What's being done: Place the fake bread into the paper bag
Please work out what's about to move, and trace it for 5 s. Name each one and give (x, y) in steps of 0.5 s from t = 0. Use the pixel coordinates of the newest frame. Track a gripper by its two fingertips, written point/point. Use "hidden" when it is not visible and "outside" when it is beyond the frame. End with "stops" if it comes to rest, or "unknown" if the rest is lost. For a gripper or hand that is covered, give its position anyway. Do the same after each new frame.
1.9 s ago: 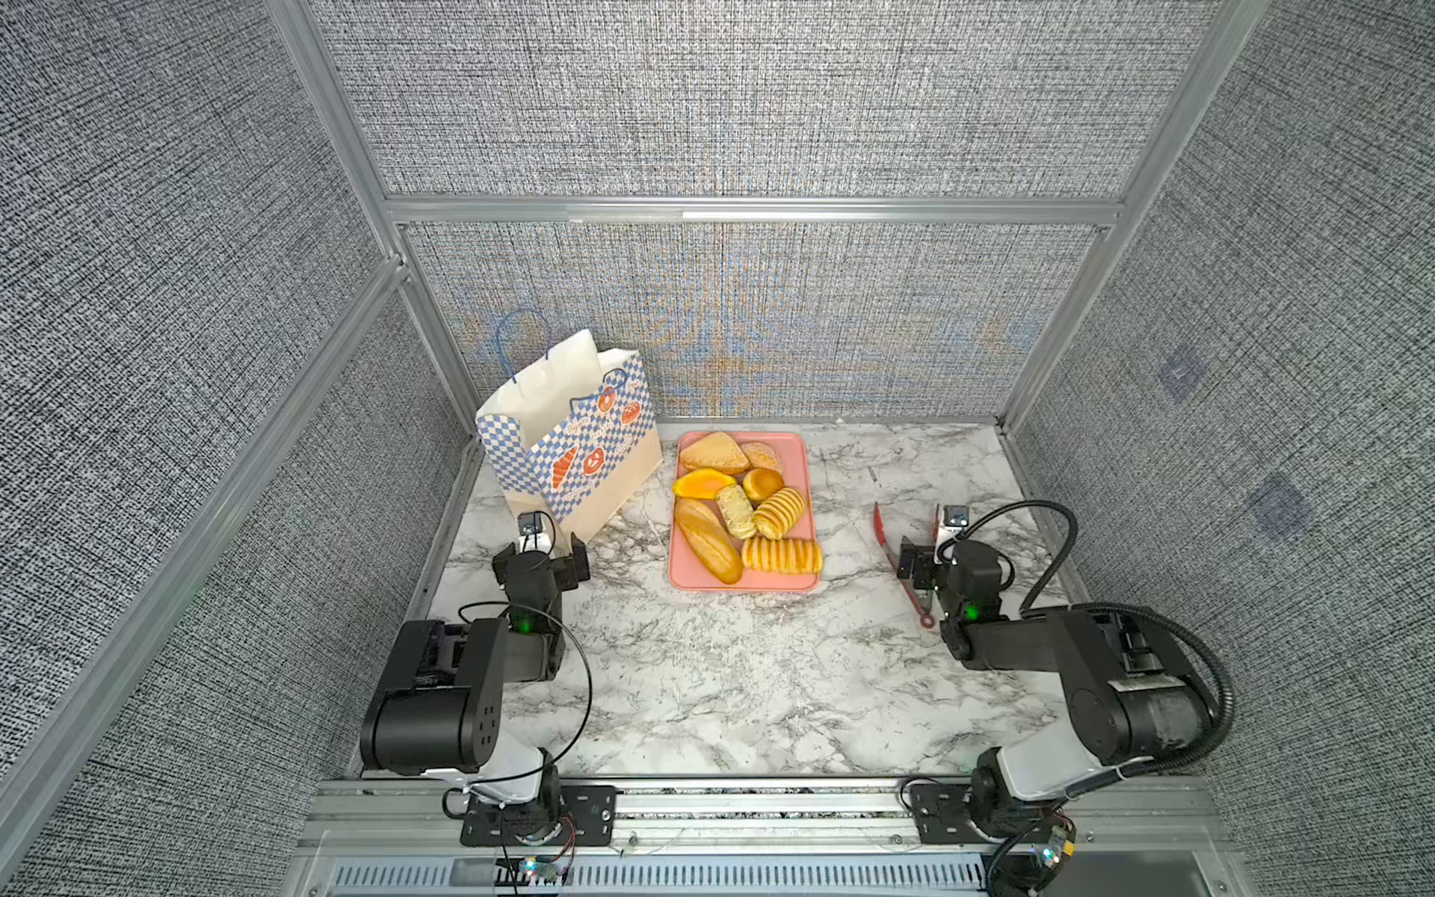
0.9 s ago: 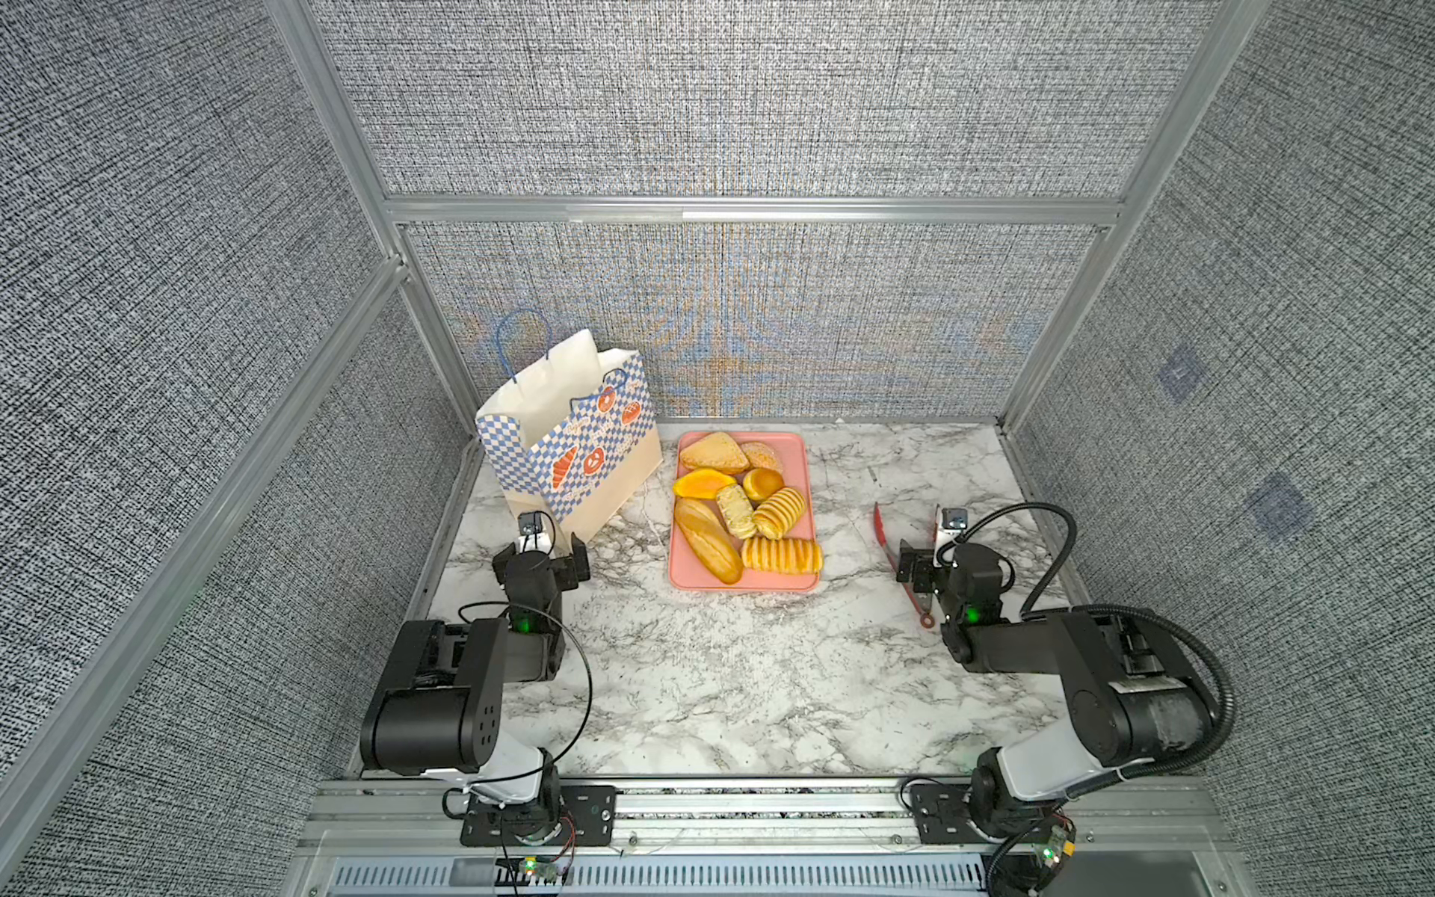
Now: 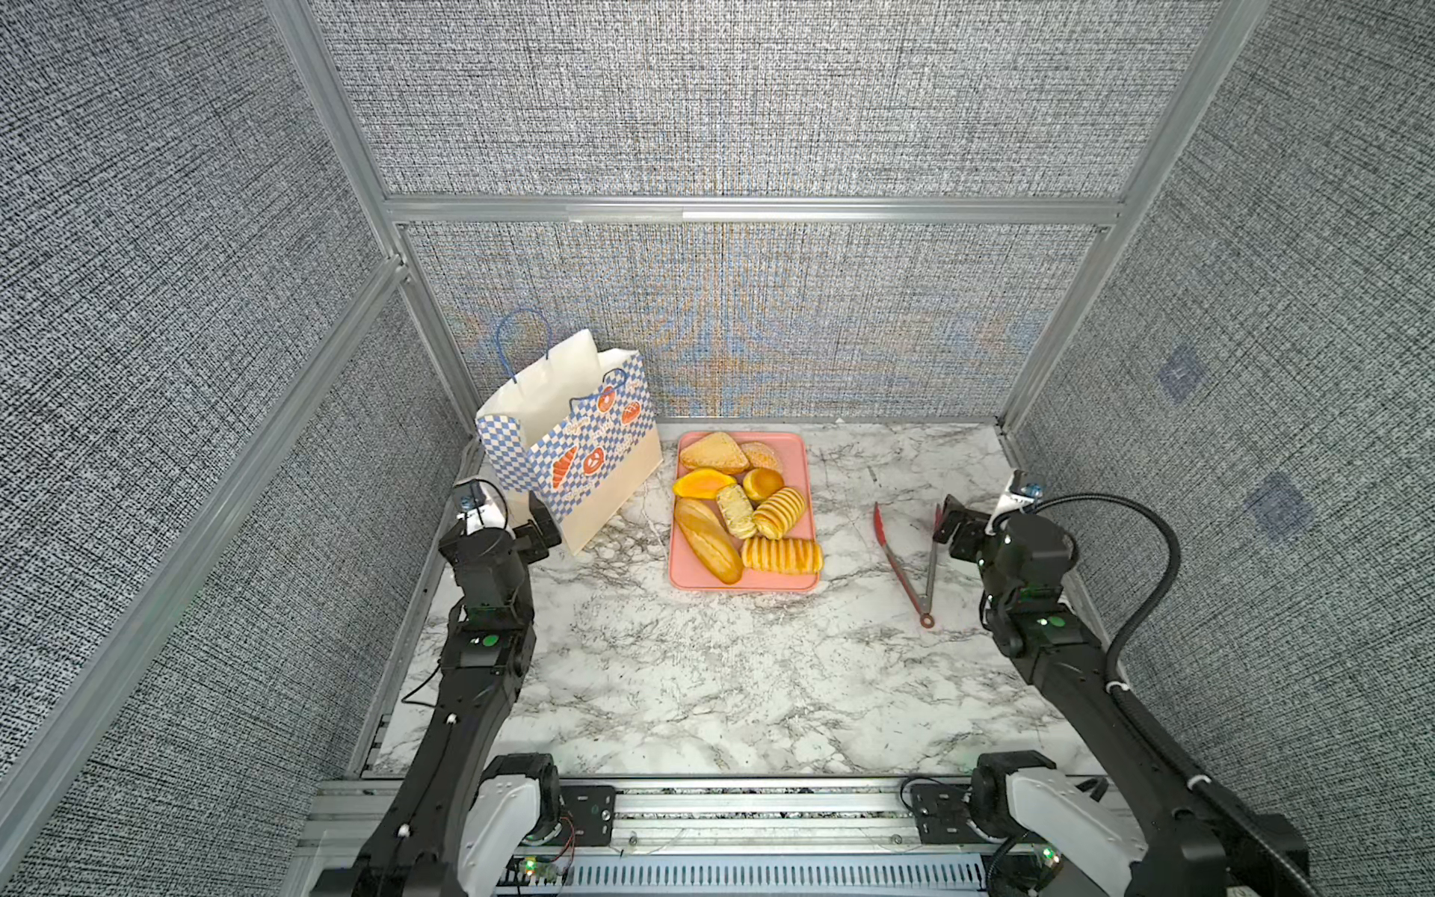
blue checkered paper bag: (572, 444) (572, 444) (572, 444) (572, 444) (572, 444) (574, 444) (577, 448) (573, 470) (582, 512) (591, 541) (590, 549)
robot's left gripper: (467, 519)/(530, 495) (418, 467)/(492, 436) (438, 399)/(507, 379) (447, 395)/(505, 384) (469, 393)/(519, 386) (495, 394)/(519, 391) (509, 404)/(510, 404) (515, 443)/(517, 442) (524, 495)/(525, 494) (531, 530)/(532, 529) (493, 543)/(541, 518)
robot's right gripper: (948, 499)/(1009, 513) (952, 528)/(993, 540) (842, 535)/(870, 534) (741, 546)/(772, 533) (725, 551)/(755, 539) (711, 545)/(741, 534) (731, 530)/(769, 522) (779, 535)/(820, 524) (796, 524)/(842, 514) (814, 512)/(861, 506) (830, 506)/(878, 505)

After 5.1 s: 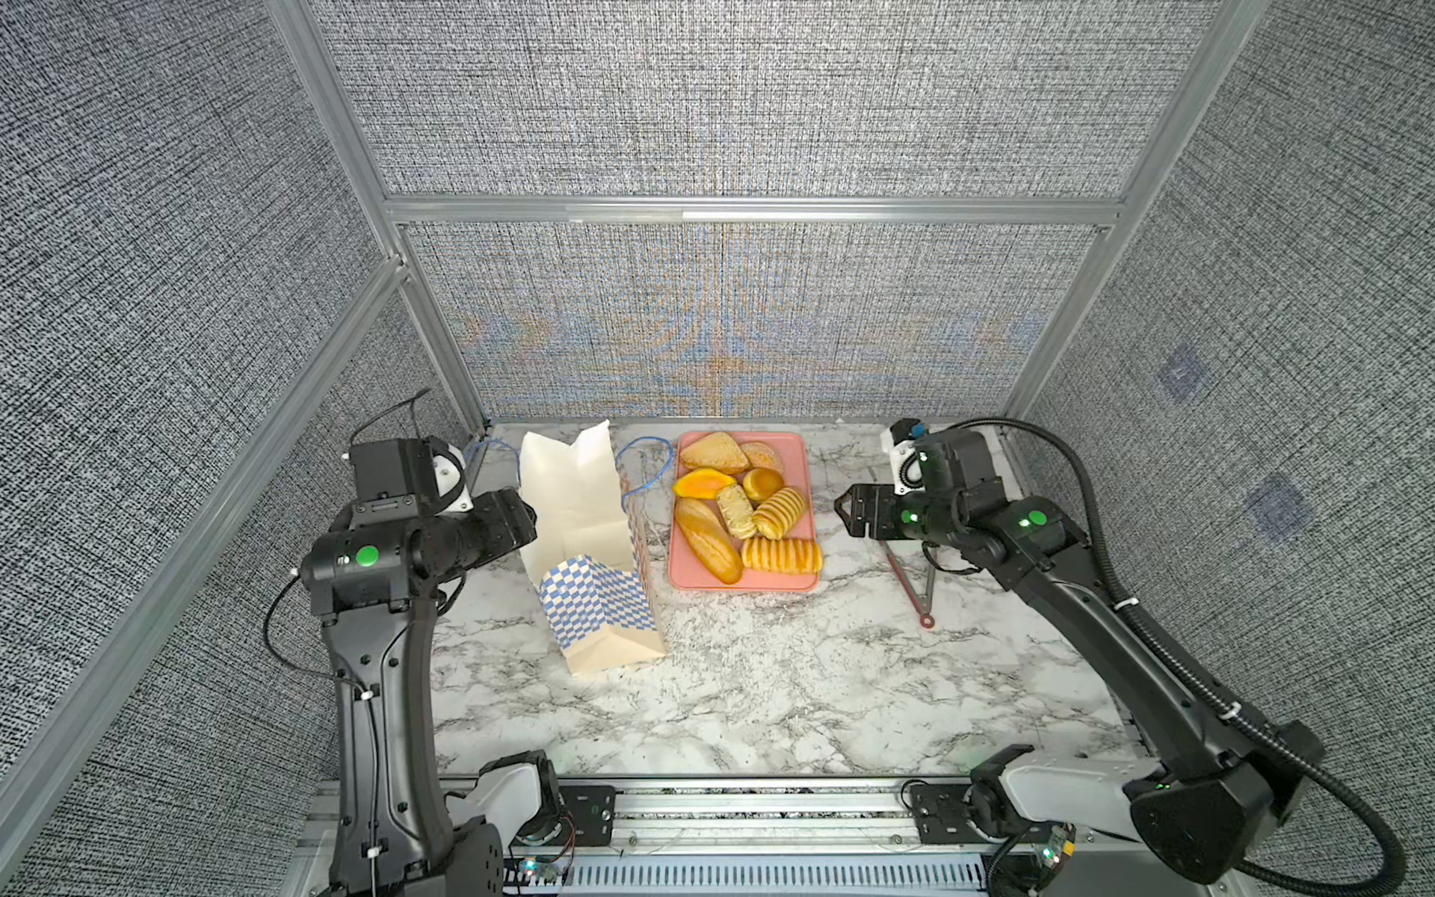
red tongs: (913, 561) (913, 561) (913, 561) (913, 561) (905, 555) (904, 554) (902, 553) (903, 547) (914, 535) (914, 520) (878, 505)
robot's left gripper: (481, 539)/(532, 514) (493, 494)/(563, 476) (644, 470)/(712, 480) (678, 482)/(742, 491) (672, 486)/(736, 494) (673, 485)/(737, 492) (669, 485)/(733, 492) (668, 484)/(732, 492) (665, 482)/(729, 489) (615, 463)/(687, 471) (454, 458)/(550, 457)
robot's right gripper: (836, 505)/(885, 505) (900, 531)/(953, 546) (904, 591)/(956, 607) (889, 592)/(936, 603) (872, 578)/(916, 584) (878, 580)/(923, 588) (879, 571)/(921, 578) (887, 572)/(918, 578) (900, 552)/(928, 557) (905, 534)/(930, 539) (868, 520)/(890, 522)

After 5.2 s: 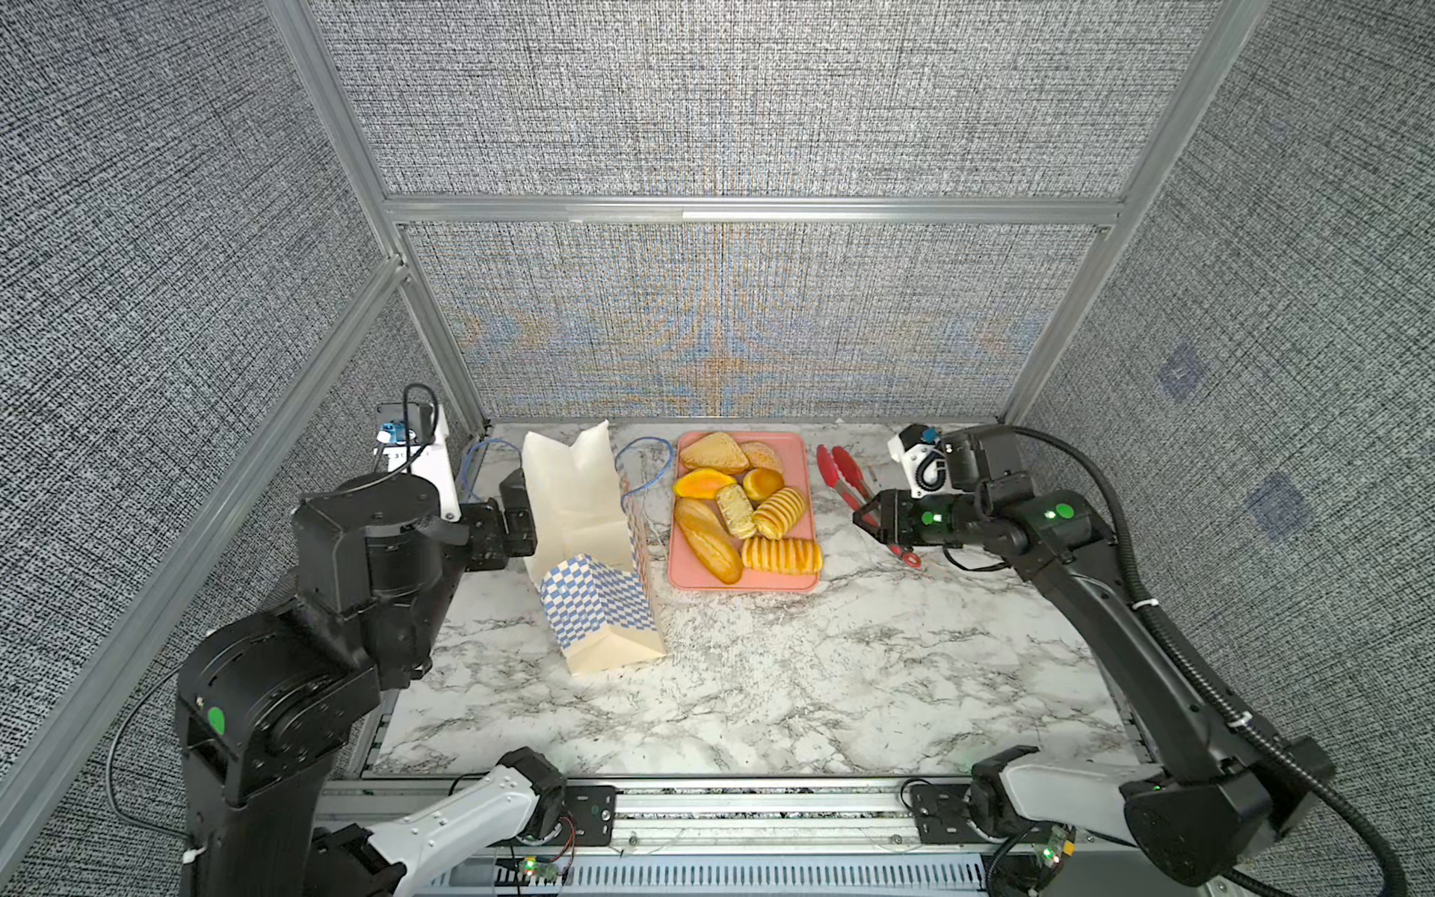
red tongs: (865, 500) (844, 508) (835, 514) (827, 523) (818, 534) (821, 536) (822, 534) (818, 533) (806, 531) (799, 532) (794, 534)
robot's left gripper: (424, 477)/(523, 473) (463, 503)/(548, 491) (447, 514)/(523, 488) (476, 542)/(538, 509) (508, 536)/(555, 511) (520, 533)/(561, 511) stops
robot's right gripper: (855, 517)/(877, 518) (834, 527)/(855, 526) (827, 528)/(848, 525) (820, 544)/(842, 539) (815, 557)/(837, 553) (824, 546)/(846, 551) (825, 548)/(846, 554) (811, 544)/(836, 551) (802, 544)/(832, 552) (794, 547)/(825, 555) (790, 547)/(820, 555)

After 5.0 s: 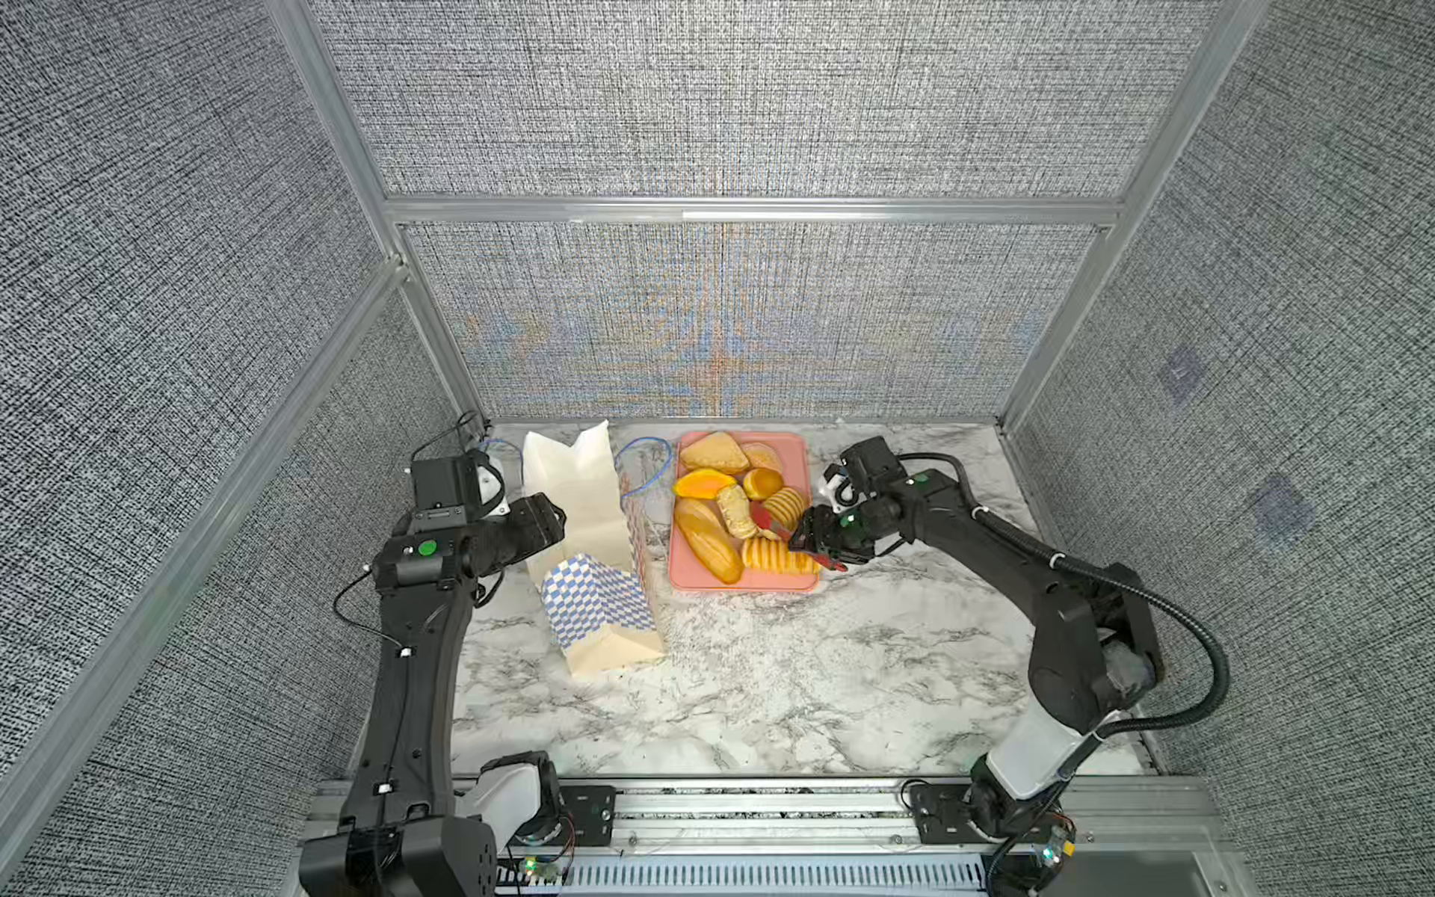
red tongs: (794, 534) (798, 538) (806, 532) (813, 510) (801, 487) (755, 485) (693, 493) (675, 511) (659, 525) (659, 514) (650, 523)
striped bread roll: (780, 511) (780, 514) (782, 503) (781, 475) (760, 435) (703, 424) (630, 431) (616, 459) (603, 484) (599, 464) (590, 480)
robot's right gripper: (790, 548)/(820, 555) (798, 552)/(821, 559) (805, 546)/(826, 552) (815, 533)/(837, 538) (806, 506)/(830, 506) (775, 499)/(799, 491) (714, 520)/(737, 502) (692, 534)/(714, 514) (683, 554)/(704, 532) (685, 542)/(707, 519) (672, 548)/(693, 525)

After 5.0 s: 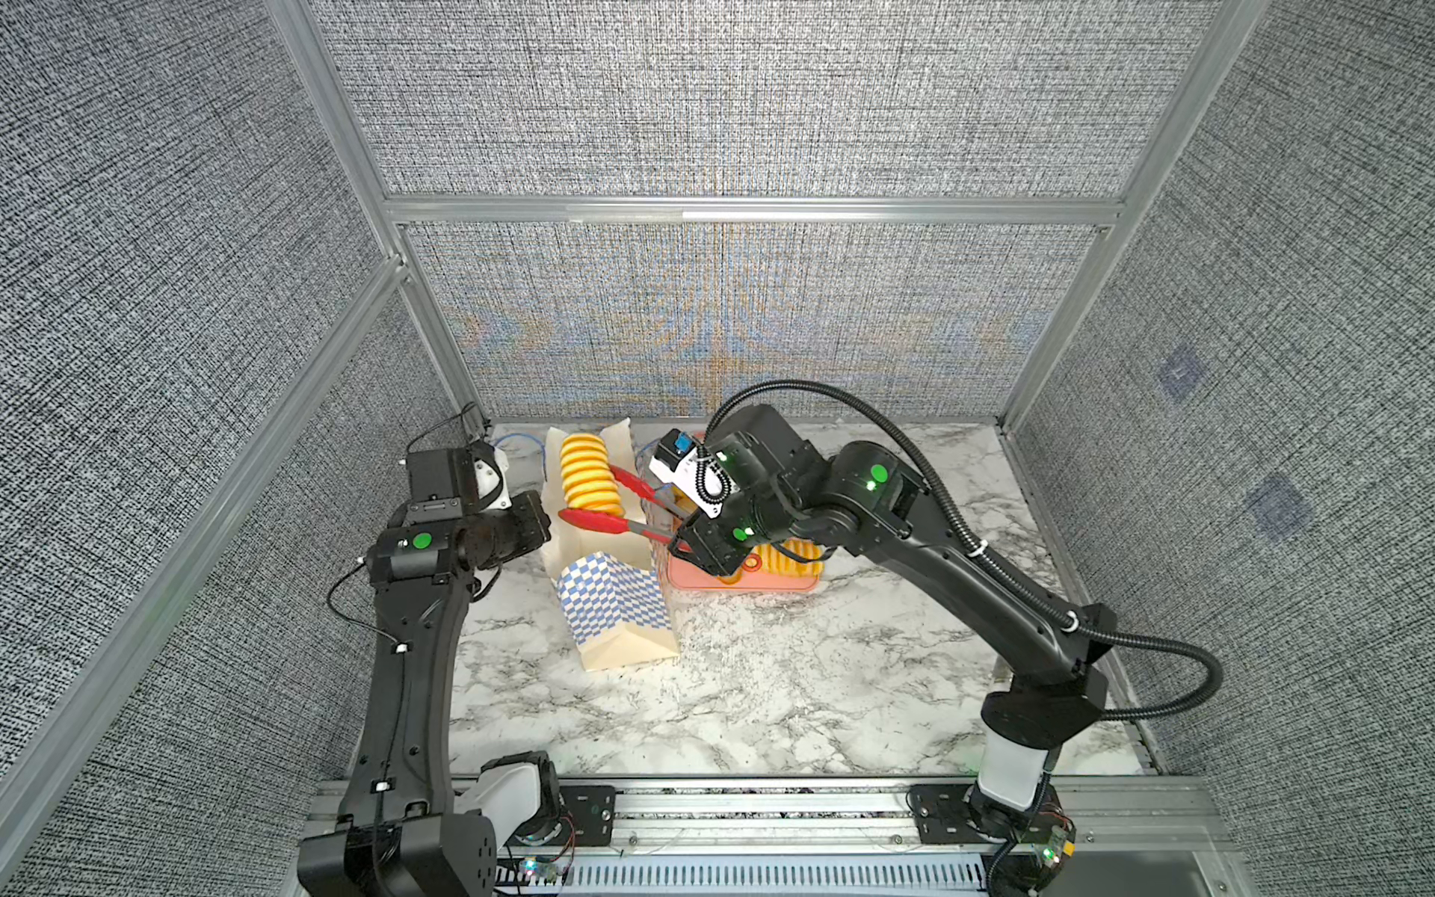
red tongs: (650, 523) (657, 525) (662, 518) (682, 503) (764, 480) (814, 497) (796, 518) (781, 529) (776, 538) stops
striped bread roll: (590, 480) (603, 484) (626, 516) hidden hidden hidden hidden hidden hidden hidden hidden
robot's right gripper: (672, 548)/(693, 525) (674, 554)/(700, 527) (674, 554)/(702, 523) (685, 545)/(714, 514) (767, 504)/(801, 483) (813, 521)/(845, 520) (789, 534)/(816, 535) (778, 547)/(803, 548) (773, 552)/(797, 553) stops

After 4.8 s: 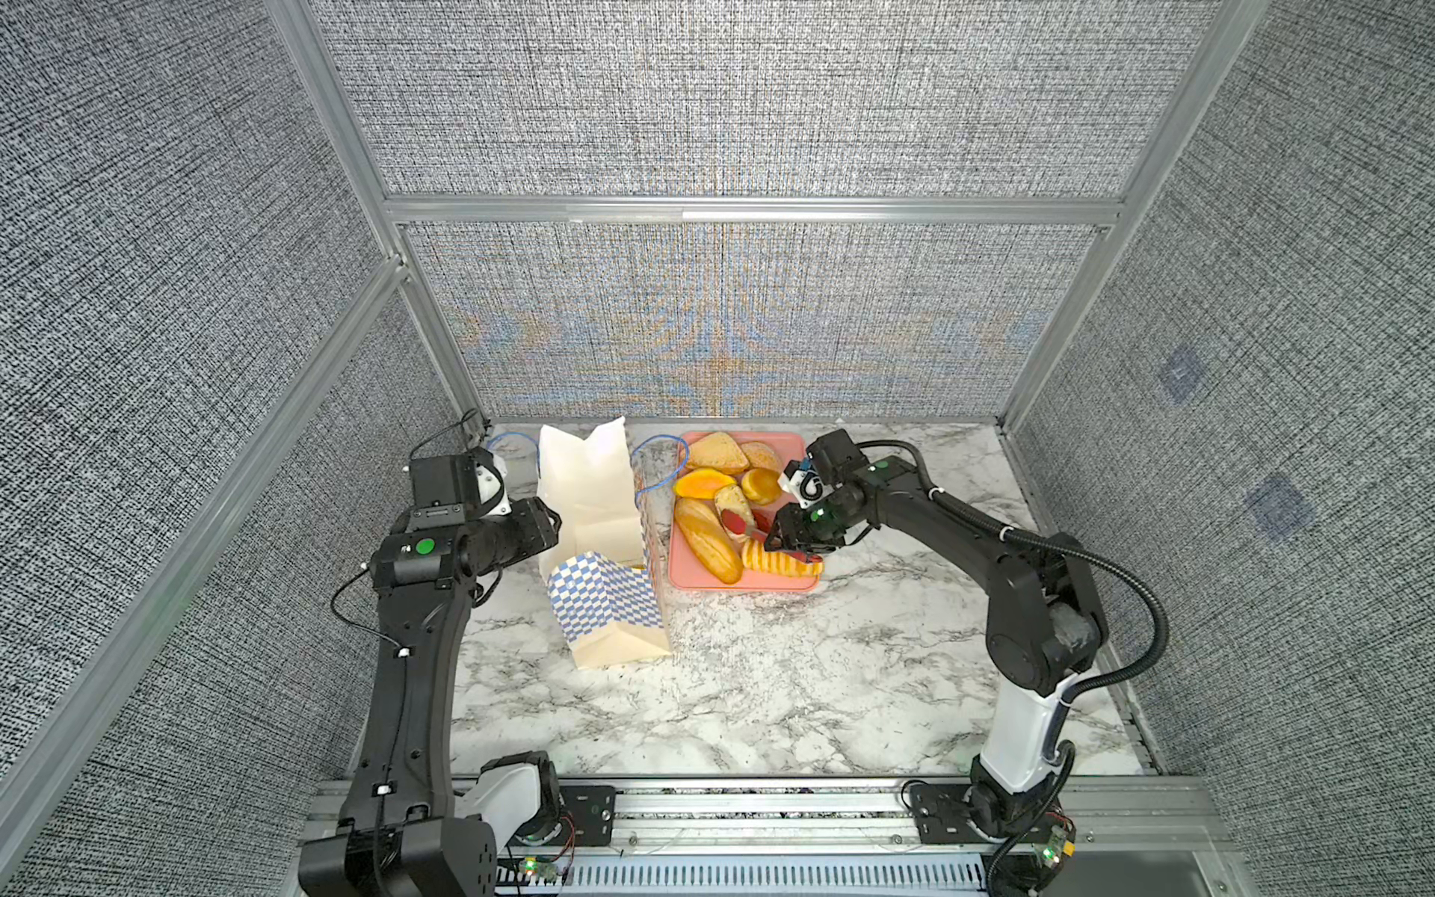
red tongs: (767, 534) (769, 530) (771, 527) (776, 514) (787, 496) (796, 468) (764, 465) (722, 470) (690, 480) (664, 502) (666, 514)
pale yellow bread piece: (735, 511) (735, 505) (735, 498) (738, 482) (744, 457) (750, 416) (709, 409) (657, 410) (621, 423) (601, 451) (605, 464)
robot's right gripper: (767, 547)/(788, 549) (771, 544)/(789, 545) (777, 542)/(794, 544) (781, 532)/(799, 533) (789, 514)/(807, 516) (803, 489)/(820, 490) (793, 479)/(810, 478) (738, 491)/(756, 485) (702, 507)/(722, 497) (680, 527)/(702, 513) (678, 537)/(701, 521)

